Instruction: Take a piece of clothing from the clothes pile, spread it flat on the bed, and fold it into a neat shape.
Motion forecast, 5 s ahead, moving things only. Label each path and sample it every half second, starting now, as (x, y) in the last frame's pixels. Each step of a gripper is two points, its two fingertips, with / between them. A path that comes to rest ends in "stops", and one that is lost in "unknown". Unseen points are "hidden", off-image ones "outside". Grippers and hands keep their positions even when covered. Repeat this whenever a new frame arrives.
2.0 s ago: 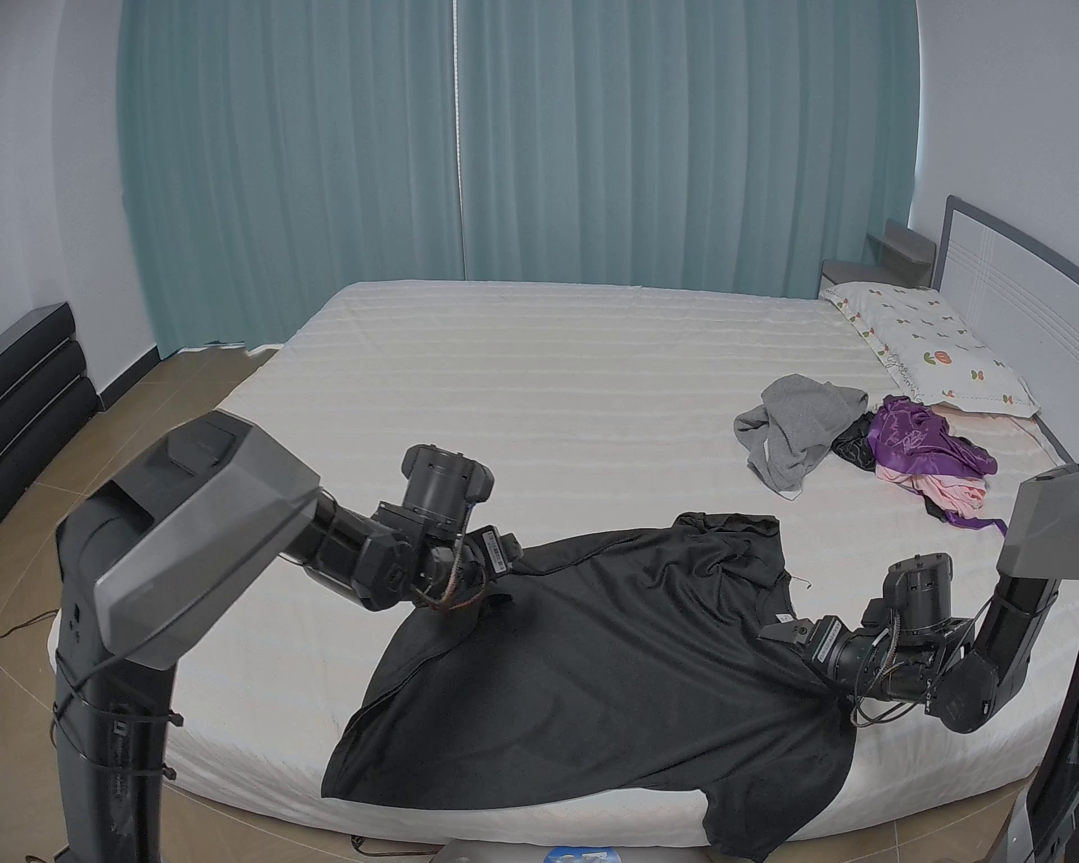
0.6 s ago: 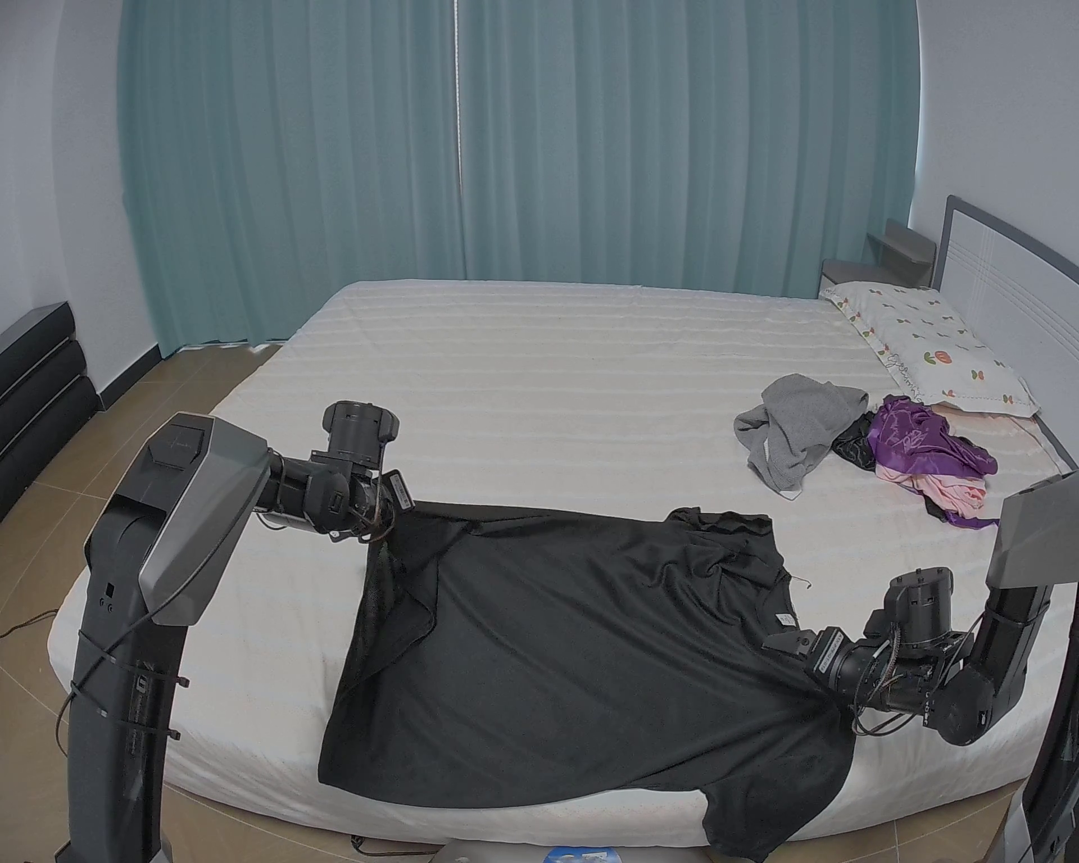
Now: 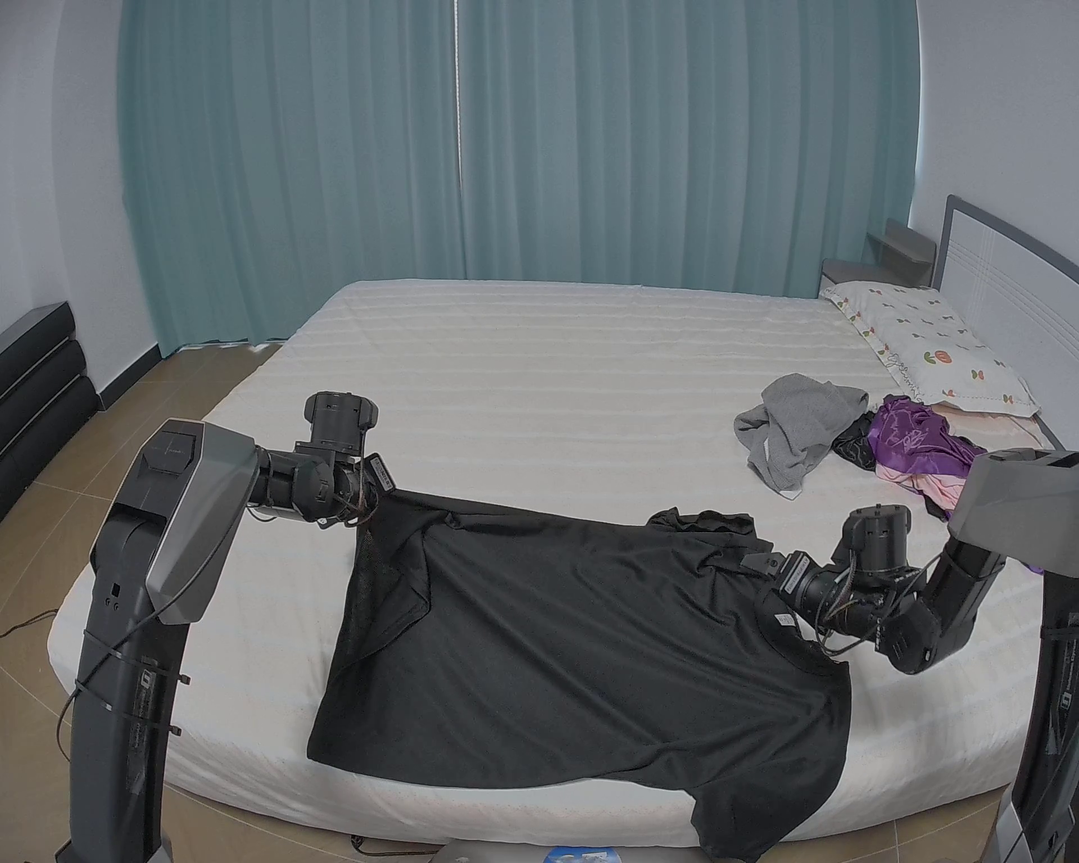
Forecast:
black T-shirt: (578, 652) (578, 657) (578, 657) (589, 643) (589, 629) (588, 637) (588, 646) stops
robot's left gripper: (363, 495)/(366, 493) (346, 512)/(349, 510) (343, 517)/(346, 515) (344, 515)/(347, 513) (346, 486)/(349, 484) (358, 511)/(360, 508) (342, 532)/(388, 499) (330, 524)/(382, 483) (325, 595)/(379, 548) (364, 600)/(420, 550) (373, 580)/(424, 531)
robot's right gripper: (746, 564)/(790, 603) (737, 514)/(783, 550) (734, 516)/(765, 536) (758, 473)/(761, 475) (777, 425)/(779, 427) (766, 465)/(771, 468) (751, 487)/(796, 520) (771, 514)/(814, 552) (796, 552)/(830, 604) (802, 585)/(824, 646) (804, 587)/(824, 648)

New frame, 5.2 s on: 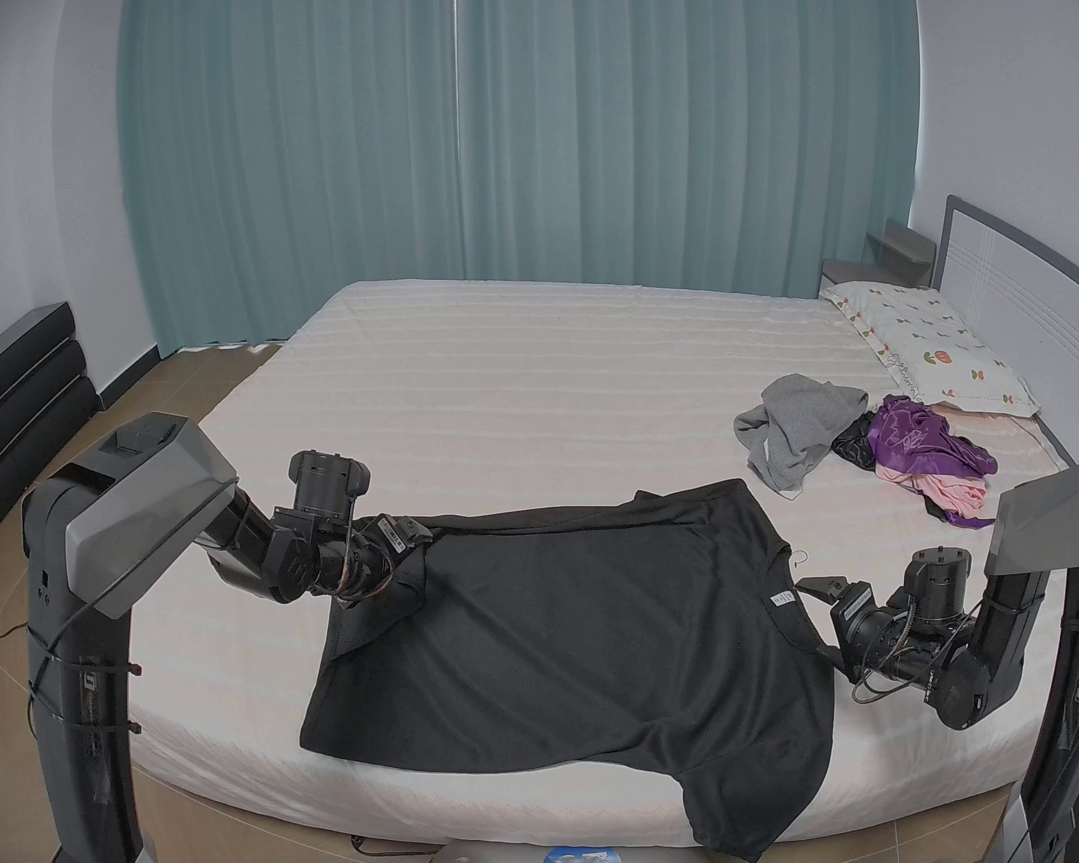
robot's left gripper: (374, 586)/(426, 538) (379, 588)/(430, 543) (373, 579)/(426, 539) (394, 544)/(396, 541) (373, 524)/(376, 521) (354, 505)/(357, 503) (330, 521)/(368, 486) (310, 569)/(352, 523) (294, 650)/(341, 597) (304, 690)/(350, 634) (305, 696)/(352, 644)
robot's right gripper: (800, 586)/(820, 647) (797, 592)/(817, 651) (796, 596)/(816, 655) (793, 598)/(814, 657) (792, 598)/(813, 658) (793, 598)/(813, 658) (792, 598)/(813, 658) (793, 598)/(814, 658) (795, 600)/(815, 659) (796, 609)/(816, 668) (794, 611)/(815, 669)

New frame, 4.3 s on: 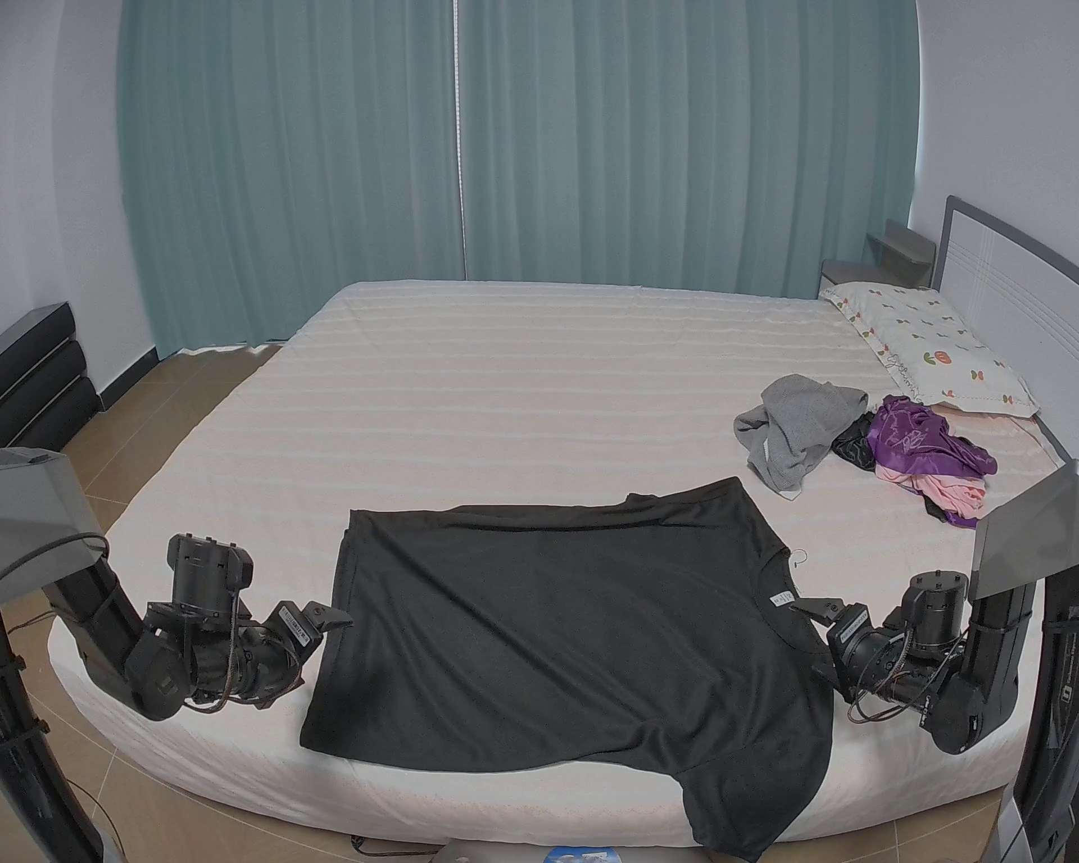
black T-shirt: (583, 644) (584, 635) (585, 626) stops
robot's left gripper: (302, 679)/(349, 623) (305, 697)/(351, 643) (303, 708)/(361, 668) (308, 720)/(368, 684) (309, 725)/(360, 694) (319, 702)/(322, 700) (299, 685)/(302, 683) (299, 687)/(303, 684) (310, 699)/(313, 697) (312, 707)/(316, 706) (311, 710)/(315, 708)
robot's right gripper: (796, 607)/(816, 665) (796, 610)/(816, 668) (793, 612)/(814, 670) (794, 613)/(815, 671) (796, 619)/(821, 673) (801, 642)/(840, 684) (783, 673)/(830, 706) (798, 668)/(802, 670) (794, 634)/(798, 637) (773, 646)/(825, 666) (763, 720)/(818, 723)

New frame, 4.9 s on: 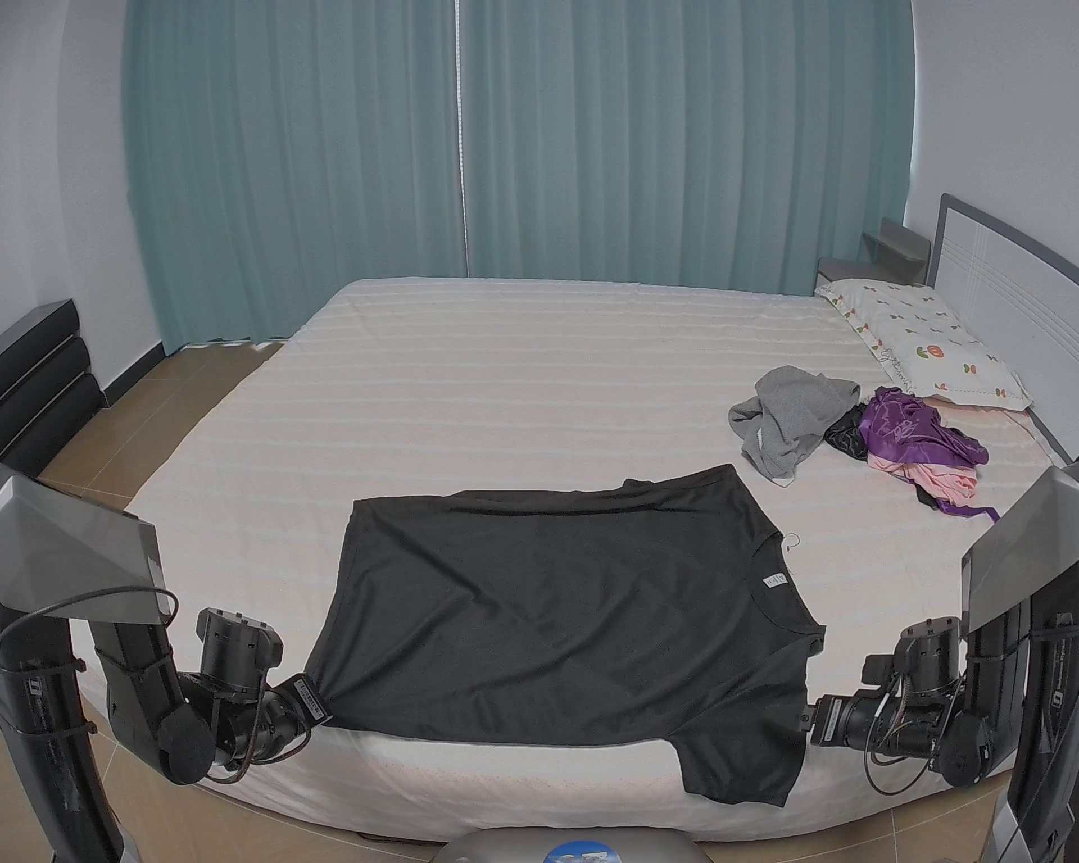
black T-shirt: (580, 620) (581, 622) (583, 624) (584, 634) (584, 642) (583, 642) (583, 642) (588, 642) (608, 646) (620, 649) (611, 653)
robot's left gripper: (311, 710)/(315, 708) (311, 711)/(315, 709) (309, 722)/(313, 720) (304, 744)/(309, 743) (306, 754)/(310, 753) (276, 755)/(344, 736) (254, 712)/(317, 682) (258, 691)/(313, 649) (265, 696)/(320, 653) (276, 695)/(327, 647) (282, 694)/(333, 645)
robot's right gripper: (769, 710)/(824, 714) (764, 726)/(803, 728) (809, 730)/(812, 730) (829, 767)/(832, 768) (826, 781)/(830, 781) (792, 750)/(850, 754) (799, 668)/(846, 693) stops

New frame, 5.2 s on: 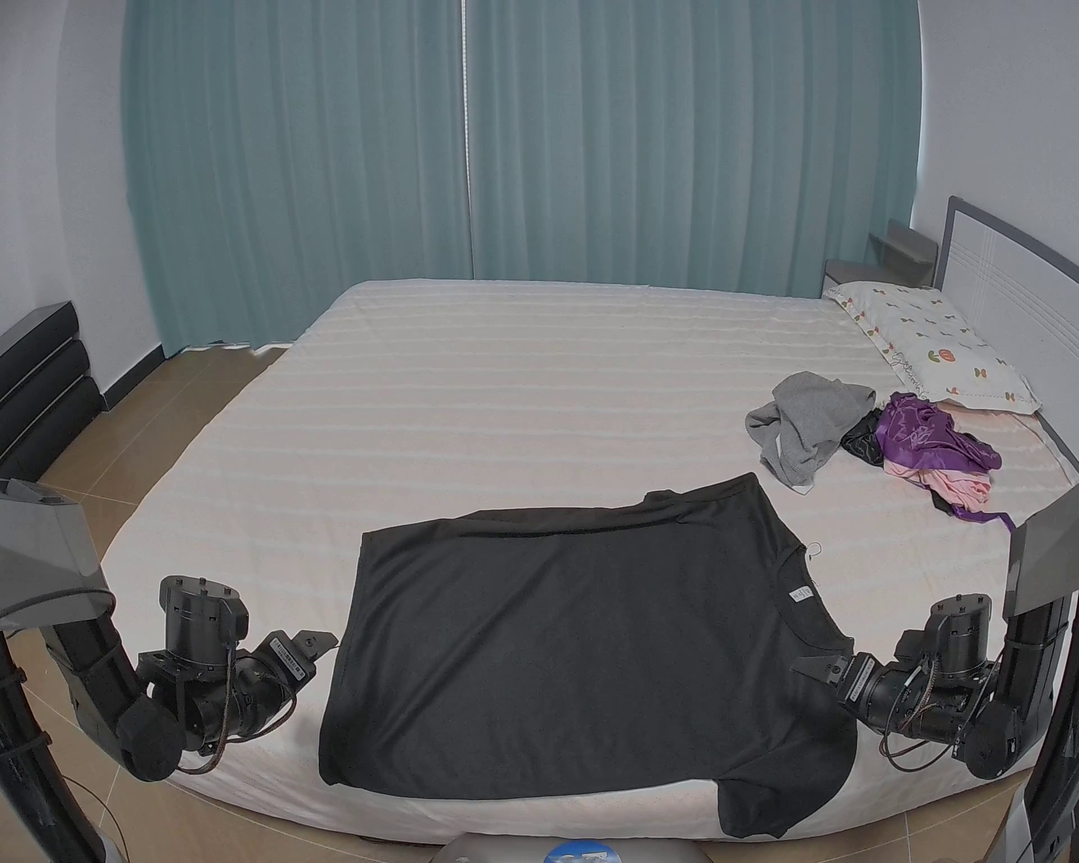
robot's left gripper: (283, 692)/(333, 642) (294, 664)/(344, 613) (329, 567)/(380, 520) (345, 552)/(393, 512) (356, 557)/(391, 529) (364, 519)/(366, 517) (361, 508)/(363, 505) (364, 511)/(366, 508) (366, 516)/(368, 514) (368, 520)/(370, 518) (368, 508)/(370, 505)
robot's right gripper: (797, 666)/(839, 699) (796, 662)/(838, 696) (797, 660)/(838, 695) (796, 663)/(836, 698) (794, 667)/(835, 702) (782, 645)/(824, 679) (756, 543)/(799, 579) (759, 511)/(804, 543) (753, 498)/(797, 527) (771, 513)/(775, 516) (788, 490)/(791, 492)

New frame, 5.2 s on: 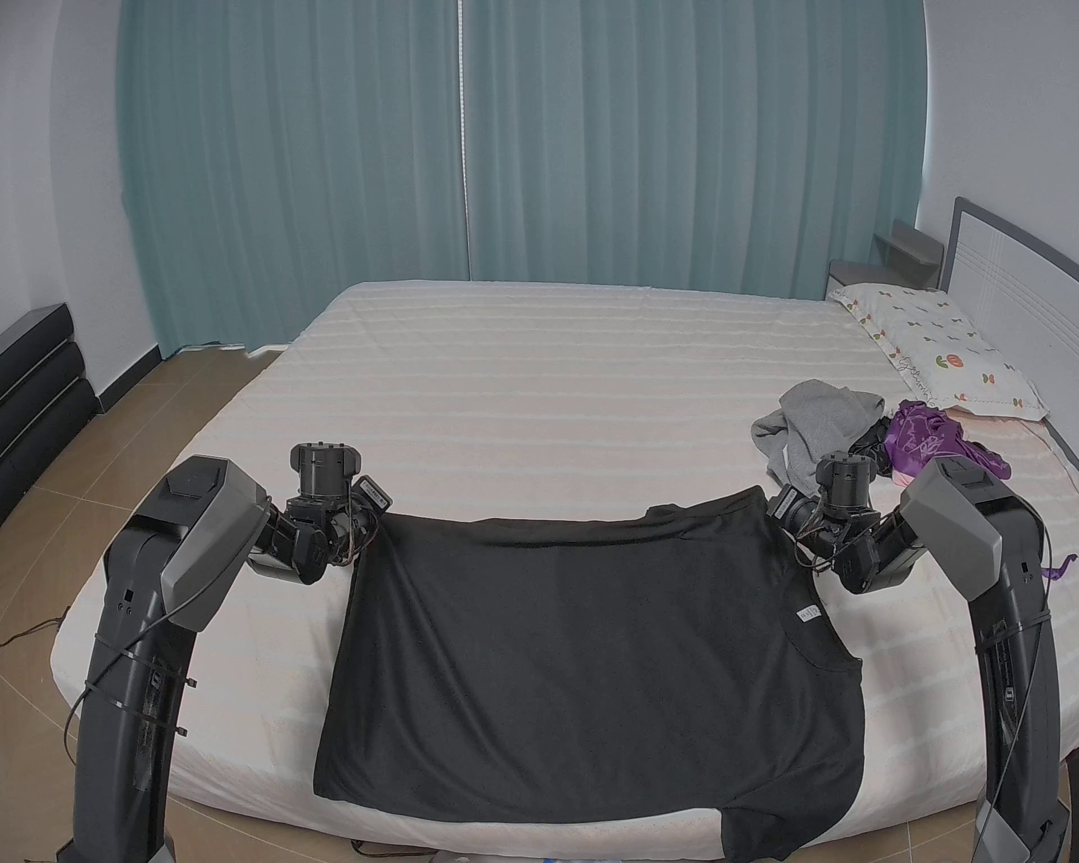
black T-shirt: (600, 669) (600, 671) (600, 669) (601, 637) (603, 637) (604, 649) (604, 649) (604, 649) (609, 639) (616, 629) (631, 622)
robot's left gripper: (368, 509)/(370, 506) (368, 514)/(371, 512) (367, 510)/(369, 508) (359, 484)/(361, 481) (363, 479)/(365, 477) (348, 512)/(388, 470) (333, 547)/(372, 501) (298, 611)/(338, 555) (292, 674)/(330, 610) (291, 683)/(328, 619) (295, 690)/(333, 627)
robot's right gripper: (775, 503)/(787, 512) (748, 499)/(789, 530) (773, 500)/(775, 502) (796, 445)/(798, 447) (790, 456)/(792, 458) (772, 474)/(799, 494) (783, 499)/(825, 534) (798, 570)/(839, 609) (806, 641)/(839, 688) (803, 652)/(837, 699) (800, 654)/(834, 701)

